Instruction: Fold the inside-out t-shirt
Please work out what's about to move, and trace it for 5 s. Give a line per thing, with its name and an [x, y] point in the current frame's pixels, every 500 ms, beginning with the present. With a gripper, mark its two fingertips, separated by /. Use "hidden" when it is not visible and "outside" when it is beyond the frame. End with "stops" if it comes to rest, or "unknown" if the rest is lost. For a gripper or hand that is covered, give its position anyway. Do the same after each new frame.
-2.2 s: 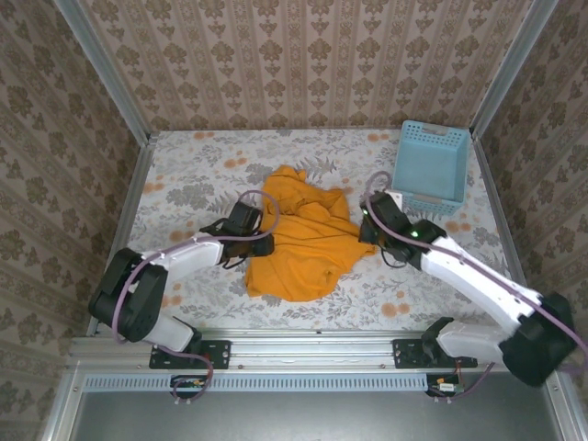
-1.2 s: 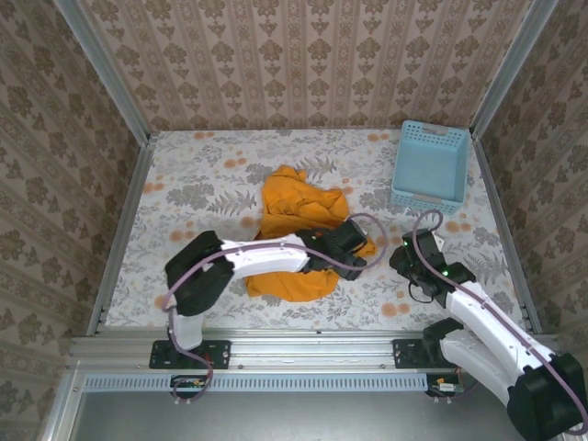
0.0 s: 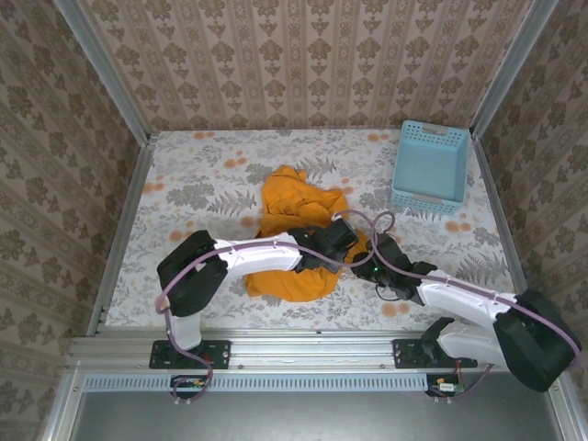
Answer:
robot's left gripper: [331, 250]/[333, 251] [334, 250]/[334, 250] [331, 249]/[331, 249] [316, 240]/[324, 243] [320, 242]/[337, 250] [320, 247]/[339, 258] [319, 245]/[338, 257] [317, 244]/[337, 255] [308, 241]/[329, 250] [290, 238]/[311, 242] [277, 235]/[297, 236]
robot's right gripper: [355, 262]/[362, 264] [350, 242]/[355, 244] [350, 241]/[355, 243] [364, 242]/[365, 243] [399, 255]/[400, 256] [389, 255]/[397, 260] [372, 257]/[382, 262] [367, 253]/[377, 257] [372, 259]/[375, 261] [387, 256]/[388, 256] [399, 262]/[400, 262]

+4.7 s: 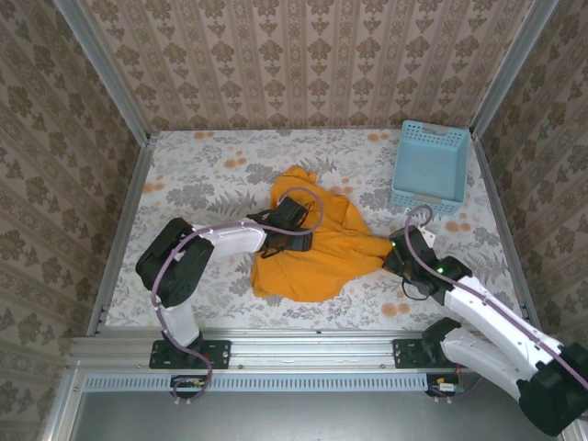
orange t-shirt: [311, 242] [304, 242] [299, 242] [298, 242] [301, 244] [307, 247] [307, 247] [307, 247] [305, 246] stops
robot's left gripper: [283, 237]/[304, 240] [269, 236]/[290, 236] [263, 241]/[284, 242] [265, 239]/[285, 240] [272, 242]/[293, 245] [276, 244]/[296, 248] [275, 244]/[296, 248] [275, 244]/[296, 248] [273, 243]/[293, 246] [269, 241]/[289, 243] [268, 240]/[288, 243]
robot's right gripper: [396, 257]/[397, 257] [400, 265]/[401, 265] [376, 254]/[376, 254] [384, 241]/[385, 241] [384, 259]/[396, 265] [391, 263]/[404, 268] [384, 264]/[395, 267] [378, 263]/[388, 265] [386, 261]/[387, 261] [376, 253]/[377, 254] [371, 262]/[378, 263]

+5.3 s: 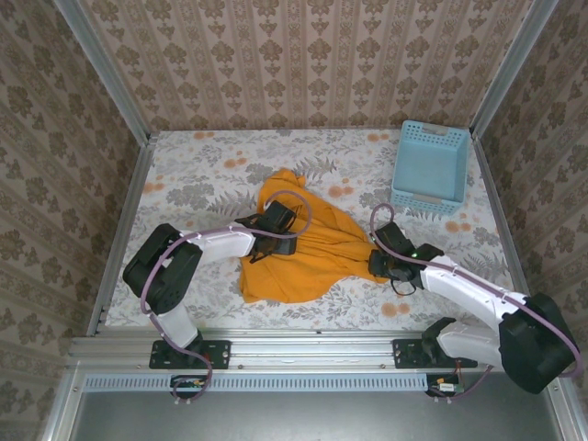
robot's right gripper: [375, 263]/[384, 264] [382, 259]/[384, 259] [380, 260]/[389, 261] [363, 261]/[374, 263] [358, 261]/[364, 261] [350, 264]/[353, 264] [359, 269]/[359, 269] [358, 290]/[362, 290] [369, 257]/[376, 258] [371, 256]/[376, 256] [373, 252]/[374, 252]

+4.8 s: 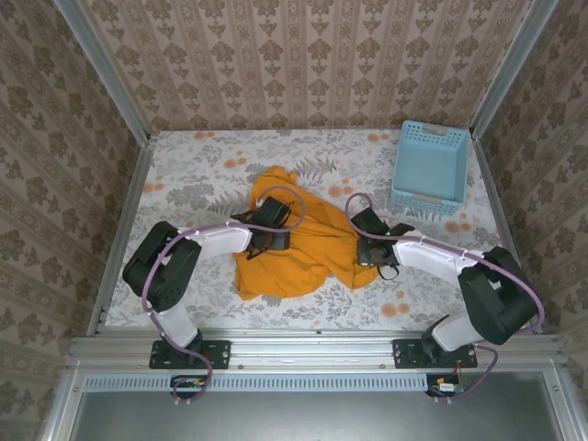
orange t-shirt: [296, 240] [296, 240] [297, 241] [299, 243] [300, 244] [303, 230] [287, 175] [282, 171] [288, 180] [284, 199] [243, 195]
robot's left gripper: [262, 238]/[282, 239] [261, 238]/[280, 239] [261, 238]/[280, 239] [265, 232]/[288, 235] [262, 191]/[287, 190] [272, 180]/[272, 180] [173, 109]/[174, 109] [231, 160]/[232, 159] [202, 146]/[202, 146] [170, 116]/[170, 116] [192, 122]/[193, 122]
robot's right gripper: [371, 255]/[373, 255] [374, 252]/[375, 252] [403, 249]/[403, 250] [402, 258]/[403, 258] [404, 258]/[405, 258] [408, 233]/[409, 233] [456, 151]/[456, 151] [416, 172]/[417, 172] [434, 167]/[435, 168] [471, 138]/[471, 138] [362, 179]/[363, 179]

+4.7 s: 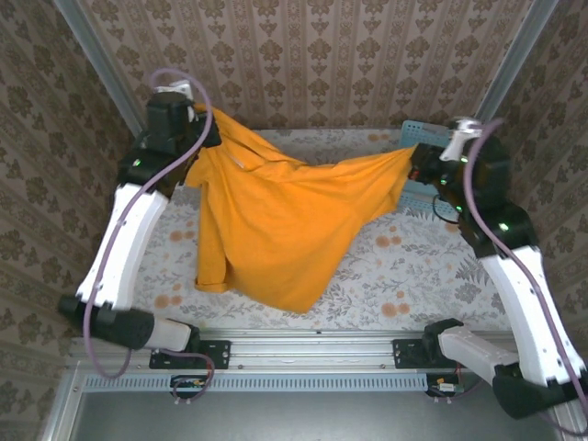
orange t-shirt: [280, 211] [218, 185] [205, 191] [255, 225] [278, 222] [289, 217] [304, 207] [312, 199] stops
robot's left gripper: [205, 118]/[206, 118] [146, 109]/[146, 108] [159, 68]/[159, 68] [316, 161]/[332, 166] [229, 174]/[259, 172] [186, 264]/[209, 251] [221, 230]/[222, 230] [234, 185]/[252, 179] [225, 212]/[238, 207] [240, 215]/[247, 209] [234, 227]/[241, 221]
robot's right gripper: [418, 146]/[419, 146] [328, 186]/[329, 186] [304, 220]/[305, 220] [355, 255]/[356, 256] [381, 245]/[382, 245] [402, 241]/[403, 242] [411, 238]/[412, 239] [409, 229]/[410, 229] [408, 222]/[409, 222] stops

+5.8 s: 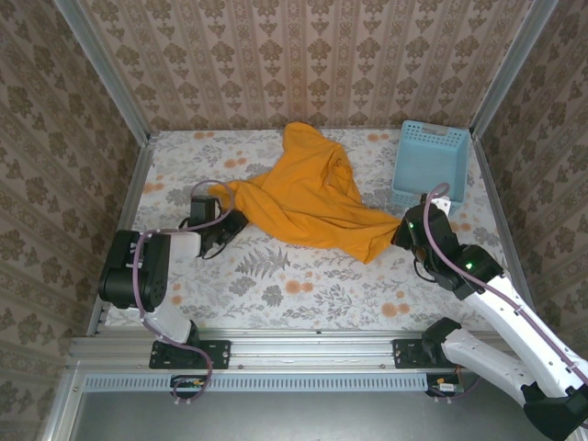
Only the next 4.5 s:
orange t-shirt: [312, 198] [312, 198] [316, 201] [321, 205] [326, 209] [326, 209] [325, 209] [324, 209] [318, 204] [318, 206]
robot's left gripper: [241, 225]/[246, 220] [245, 220]/[247, 218] [220, 189]/[220, 189] [221, 175]/[222, 174] [227, 190]/[243, 182] [255, 193]/[275, 194] [248, 202]/[258, 203] [238, 197]/[239, 197] [224, 170]/[224, 170] [222, 192]/[222, 192]
robot's right gripper: [407, 222]/[408, 222] [407, 223]/[408, 224] [441, 205]/[442, 206] [430, 195]/[431, 195] [424, 194]/[425, 194] [425, 199]/[426, 200] [433, 201]/[433, 201] [435, 202]/[436, 202] [442, 197]/[442, 197] [413, 210]/[413, 210]

